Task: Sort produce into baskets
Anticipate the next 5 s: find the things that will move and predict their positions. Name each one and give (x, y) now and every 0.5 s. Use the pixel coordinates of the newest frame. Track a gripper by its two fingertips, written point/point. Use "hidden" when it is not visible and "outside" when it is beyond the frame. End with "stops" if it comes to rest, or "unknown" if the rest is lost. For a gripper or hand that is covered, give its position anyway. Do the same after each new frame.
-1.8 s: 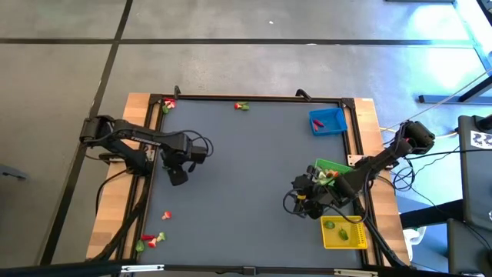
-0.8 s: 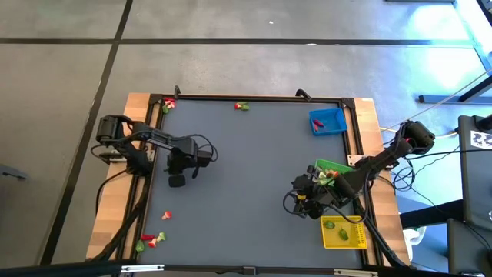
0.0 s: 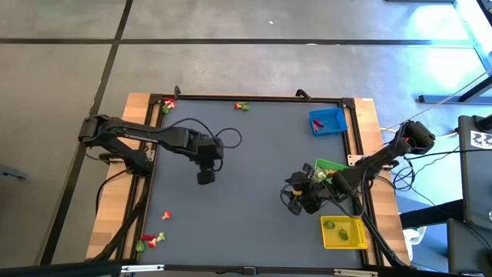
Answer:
green chili pepper: hidden hidden (259, 158) (259, 158) (273, 147) hidden hidden hidden hidden hidden (321, 127)
robot's left gripper: (214, 164)/(214, 166) (247, 163)/(247, 164) (260, 158)/(260, 159) (260, 157)/(260, 159) (256, 153)/(256, 162) (254, 154)/(254, 162) (254, 153)/(254, 162) (254, 153)/(254, 162) (254, 149)/(254, 158) (250, 139)/(252, 150) (237, 111)/(243, 120)
robot's right gripper: (281, 191)/(285, 182) (265, 177)/(268, 168) (254, 165)/(256, 154) (254, 161)/(254, 160) (266, 149)/(266, 148) (299, 127)/(300, 126) (316, 120)/(317, 119) (322, 126)/(326, 124) (300, 127)/(306, 123) (276, 145)/(280, 139) (274, 152)/(278, 144)

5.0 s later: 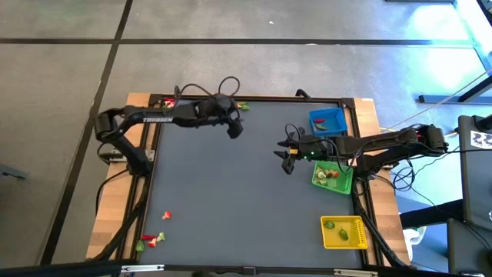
red-capped mushroom: (238, 106) hidden hidden hidden hidden (258, 132) (260, 140) (262, 148) (271, 156) (285, 165) (299, 174)
robot's left gripper: (237, 111)/(243, 120) (233, 103)/(240, 110) (231, 102)/(239, 108) (233, 106)/(235, 108) (246, 108)/(247, 110) (260, 132)/(261, 135) (264, 148)/(263, 151) (266, 151)/(266, 154) (266, 151)/(266, 155) (258, 147)/(255, 158) (249, 152)/(247, 162)
robot's right gripper: (274, 152)/(278, 144) (274, 150)/(278, 143) (273, 153)/(277, 145) (273, 153)/(277, 145) (272, 153)/(276, 146) (267, 150)/(270, 142) (268, 153)/(270, 145) (265, 154)/(266, 149) (265, 153)/(266, 152) (271, 156)/(271, 156) (298, 177)/(298, 176)

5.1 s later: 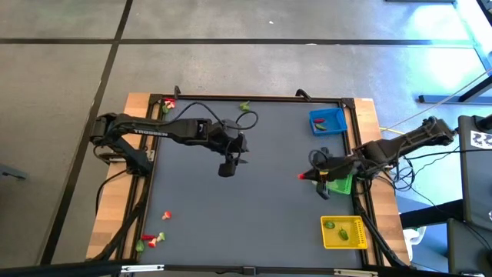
green leafy vegetable: (245, 107) (245, 107) (245, 107) hidden hidden hidden hidden (245, 107) hidden (247, 116) (255, 125)
robot's left gripper: (248, 152)/(247, 163) (248, 153)/(246, 163) (248, 146)/(248, 156) (246, 118)/(249, 127) (247, 103)/(251, 111) (251, 104)/(255, 111) (246, 106)/(249, 113) (243, 106)/(244, 109) (242, 115)/(242, 116) (245, 115)/(245, 116) (255, 122)/(255, 124)
robot's right gripper: (303, 177)/(303, 177) (327, 176)/(328, 176) (325, 179)/(329, 175) (301, 174)/(307, 167) (295, 169)/(300, 161) stops

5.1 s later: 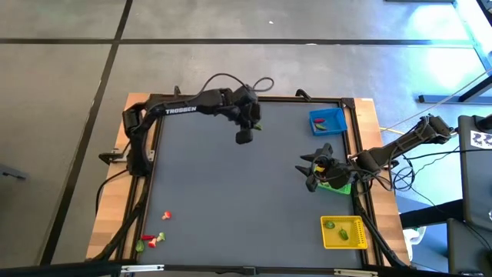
green leafy vegetable: (258, 127) (271, 139) (280, 145) (282, 153) (283, 158) (283, 159) (283, 161) (283, 171) (300, 190) (324, 214) (335, 224)
robot's left gripper: (257, 126)/(257, 128) (271, 139)/(271, 141) (279, 143)/(279, 146) (280, 154)/(280, 156) (281, 158)/(281, 160) (281, 158)/(281, 160) (281, 160)/(281, 163) (270, 157)/(268, 167) (258, 159)/(255, 169) stops
robot's right gripper: (296, 167)/(301, 158) (294, 167)/(299, 158) (285, 172)/(288, 162) (285, 160)/(291, 150) (283, 164)/(288, 154) (283, 164)/(287, 155) (284, 162)/(285, 162) (286, 173)/(286, 172) (302, 191)/(302, 191) (326, 213)/(326, 213) (335, 225)/(336, 224)

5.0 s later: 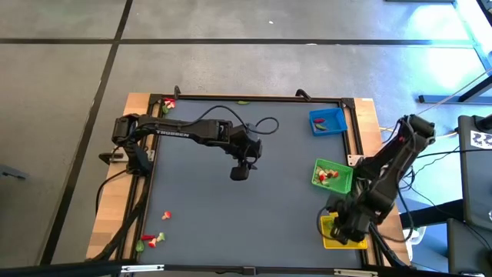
robot's left gripper: (258, 159)/(256, 169) (258, 159)/(256, 169) (249, 150)/(249, 160) (233, 123)/(236, 132) (246, 105)/(249, 113) (244, 100)/(249, 106) (244, 104)/(247, 110) (240, 110)/(242, 116) (244, 99)/(245, 105) (240, 104)/(241, 107) (240, 104)/(241, 105)
robot's right gripper: (335, 225)/(336, 224) (338, 231)/(342, 225) (299, 203)/(303, 192) (285, 173)/(292, 164) (282, 168)/(290, 159) stops

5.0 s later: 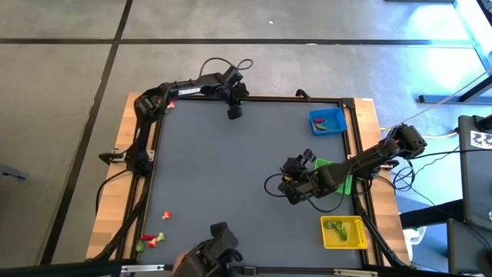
green chili pepper: hidden (259, 109) (276, 141) (277, 146) (279, 152) (283, 149) (288, 138) hidden hidden hidden hidden
robot's left gripper: (240, 104)/(241, 105) (258, 109)/(257, 111) (274, 140)/(274, 142) (279, 153)/(278, 155) (279, 153)/(278, 155) (274, 147)/(271, 156) (260, 141)/(259, 150) (254, 147)/(254, 155) (254, 147)/(254, 155) (239, 129)/(240, 137) (218, 109)/(222, 116)
robot's right gripper: (281, 168)/(288, 159) (285, 159)/(292, 149) (283, 154)/(289, 142) (277, 159)/(280, 150) (278, 155)/(278, 153) (280, 152)/(280, 150) (297, 129)/(298, 128) (315, 123)/(316, 122) (319, 126)/(325, 124) (298, 125)/(306, 120) (277, 145)/(282, 138)

